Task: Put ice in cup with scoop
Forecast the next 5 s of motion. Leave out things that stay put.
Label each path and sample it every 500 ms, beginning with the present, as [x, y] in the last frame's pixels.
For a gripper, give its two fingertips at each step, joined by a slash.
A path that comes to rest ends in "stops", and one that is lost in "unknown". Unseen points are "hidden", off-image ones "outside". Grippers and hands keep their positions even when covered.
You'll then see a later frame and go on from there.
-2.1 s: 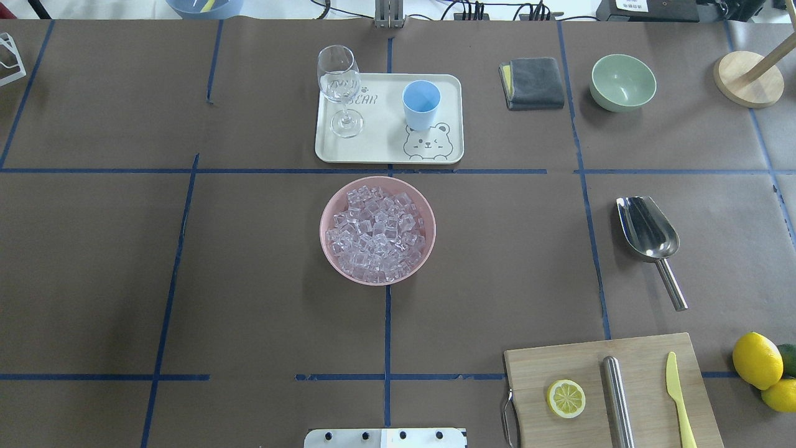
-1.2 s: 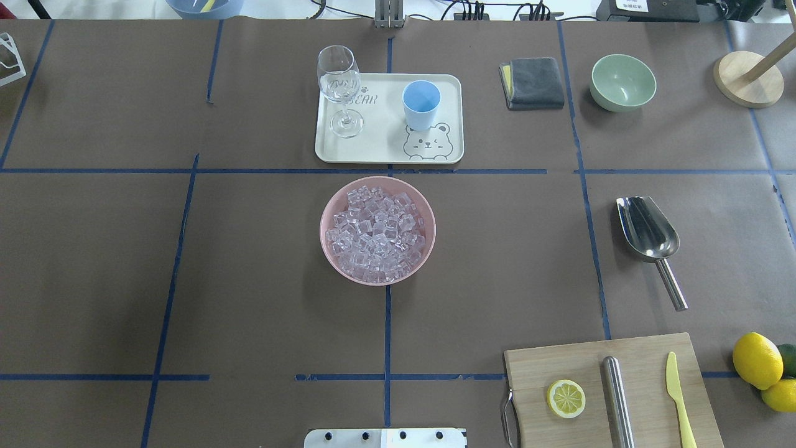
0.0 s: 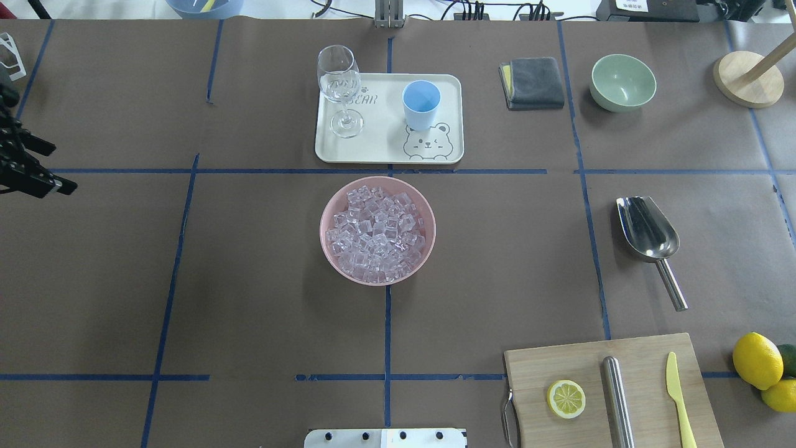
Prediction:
metal scoop: [652, 243] [652, 243] [652, 243] [652, 243] [652, 243] [652, 243] [650, 240] [645, 233] [639, 208] [631, 139] [623, 106]
robot's left gripper: [101, 164]/[114, 202] [162, 177]/[162, 220] [199, 186]/[196, 230] [218, 187]/[213, 231] stops
robot's right gripper: outside [761, 161]/outside [716, 177]/[762, 180] [682, 219]/[732, 220] [658, 267]/[705, 261] [646, 283]/[690, 277] [647, 286]/[682, 281] [657, 285]/[668, 283] [639, 254]/[649, 252] [629, 191]/[639, 190] [615, 155]/[626, 154]

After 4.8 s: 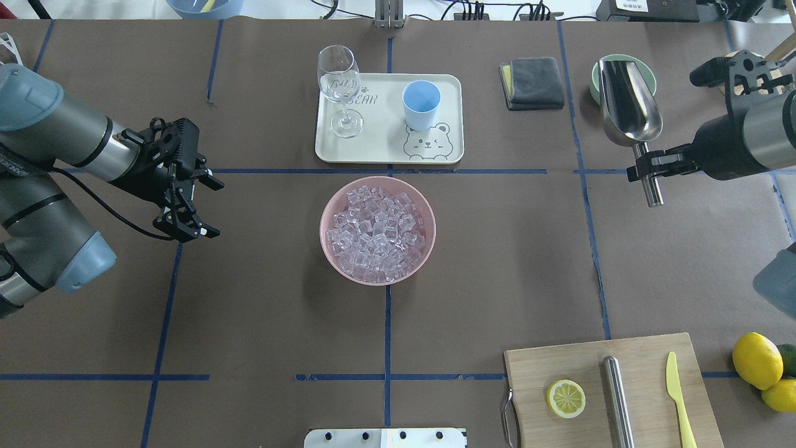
metal scoop: [632, 118] [603, 81] [587, 92] [575, 108] [551, 142] [545, 151] [537, 160] [514, 182] [488, 187] [470, 191] [457, 199]
robot's left gripper: [220, 191]/[215, 234] [218, 192]/[214, 235] [219, 190]/[215, 233] [223, 188]/[220, 231] [232, 187]/[228, 230] [243, 201]/[238, 244] [265, 213]/[263, 256] [285, 217]/[284, 260] [291, 219]/[290, 261] stops
robot's right gripper: [624, 165]/[635, 164] [594, 139]/[607, 138] [600, 148]/[611, 142] [616, 157]/[624, 147] [602, 177]/[606, 165] [593, 186]/[596, 174] [599, 177]/[602, 163] [576, 189]/[577, 175] [545, 190]/[546, 177] [518, 193]/[518, 180] [505, 194]/[504, 182]

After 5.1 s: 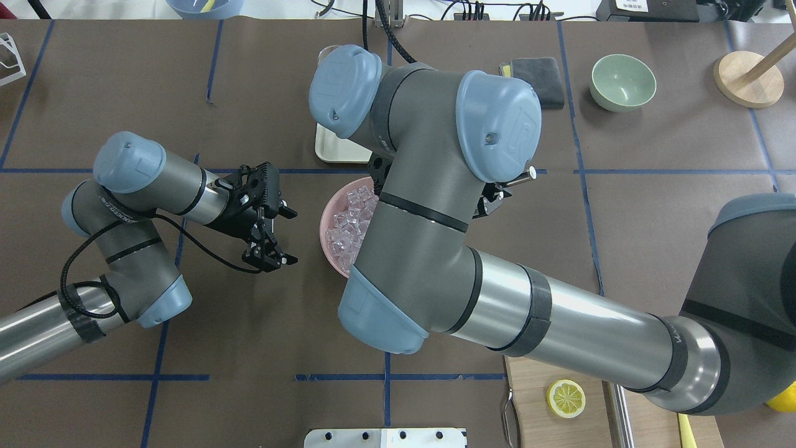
metal scoop: [455, 202] [451, 217] [445, 224] [440, 230] [437, 231] [434, 231] [429, 232] [420, 234] [419, 234] [423, 228] [424, 225]
pink bowl of ice: [378, 230] [378, 230] [378, 230] [378, 230] [378, 230] [378, 230] [380, 230] [382, 230] [384, 228] [391, 221] [395, 218]
robot's left gripper: [291, 220]/[291, 262] [290, 221]/[289, 262] [294, 221]/[293, 263] [303, 228]/[303, 270] [321, 230]/[323, 272] [325, 227]/[328, 269] stops
robot's right gripper: [504, 196]/[503, 183] [504, 200]/[501, 188] [496, 205]/[494, 193] [493, 210]/[490, 198] [493, 211]/[490, 199] [488, 212]/[485, 200] [482, 213]/[480, 201] [484, 216]/[482, 204] [483, 221]/[481, 209] [477, 222]/[476, 211] [475, 223]/[473, 213]

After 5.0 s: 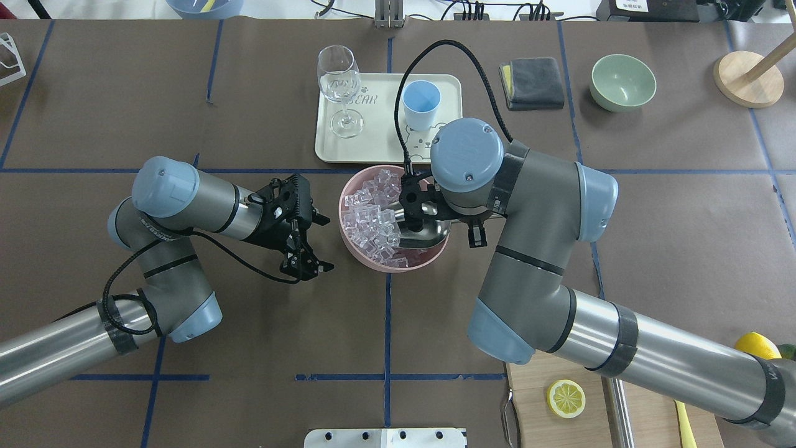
metal scoop: [424, 225] [422, 221] [420, 217] [418, 207] [424, 183] [439, 156] [467, 121] [495, 86] [494, 89] [486, 101] [476, 104]
pink bowl of ice: [396, 218] [393, 219] [391, 220] [385, 223] [380, 226] stops
clear ice cubes: [391, 224] [394, 221] [397, 217] [398, 206] [406, 181] [421, 153] [449, 115] [476, 77] [476, 80] [470, 93] [458, 98]
robot's left gripper: [325, 226]/[328, 268] [325, 226]/[328, 268] [325, 225]/[328, 267] [324, 224]/[327, 266] [315, 211]/[320, 253] [280, 186]/[288, 228] [219, 145]/[235, 183] [137, 87]/[164, 123] [55, 39]/[95, 73] [9, 25]/[57, 56] [7, 26]/[54, 57]
robot's right gripper: [475, 223]/[473, 213] [470, 226]/[469, 215] [470, 223]/[469, 213] [469, 216]/[468, 205] [476, 197]/[476, 186] [490, 170]/[491, 160] [520, 136]/[523, 127] [537, 119]/[543, 111] [529, 132]/[535, 124] [521, 146]/[527, 138] [511, 140]/[518, 132]

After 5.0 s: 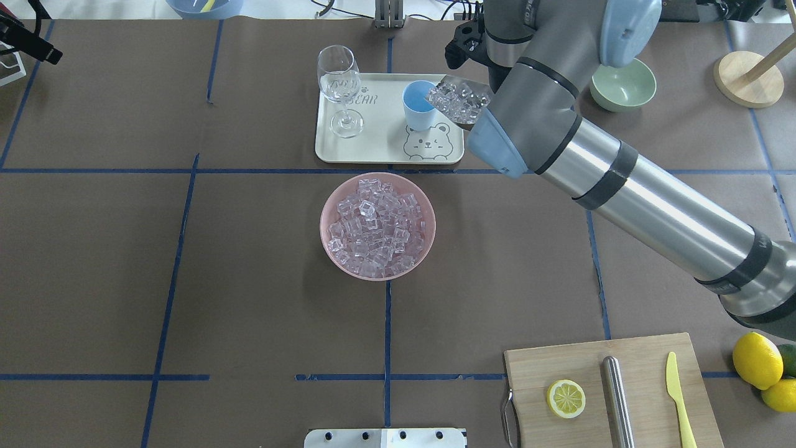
metal scoop: [476, 105] [466, 95] hidden hidden hidden hidden hidden hidden [550, 68] [658, 160] [708, 224]
clear ice cubes: [459, 98] [443, 92] [430, 95] hidden hidden hidden hidden [423, 97] stops
robot's right gripper: [512, 140]/[519, 132] [502, 133]/[509, 125] [500, 132]/[508, 124] [499, 130]/[507, 123] [499, 137]/[507, 129] [500, 142]/[508, 134] [502, 135]/[510, 127] [528, 98]/[538, 91] [600, 127]/[611, 122] [680, 210]/[693, 209] [718, 271]/[731, 270]

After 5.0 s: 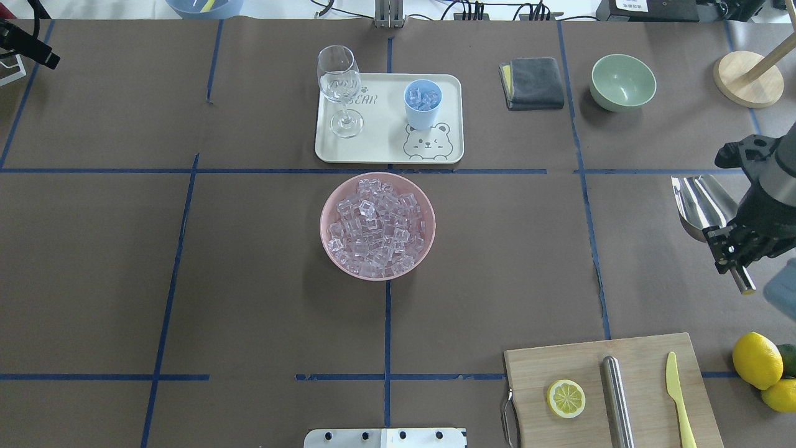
metal scoop: [709, 223] [695, 253] [689, 259] stops
robot's left gripper: [2, 35]/[52, 62] [4, 37]/[54, 62] [4, 37]/[55, 63] [5, 38]/[55, 64] [5, 40]/[55, 65] [6, 39]/[56, 65] outside/[48, 71] outside/[4, 88] outside outside outside
robot's right gripper: [718, 269]/[732, 269] [702, 300]/[714, 300] [696, 305]/[708, 305] [693, 304]/[705, 304] [684, 302]/[708, 302] [672, 290]/[724, 289] [718, 227]/[773, 226] outside outside outside outside

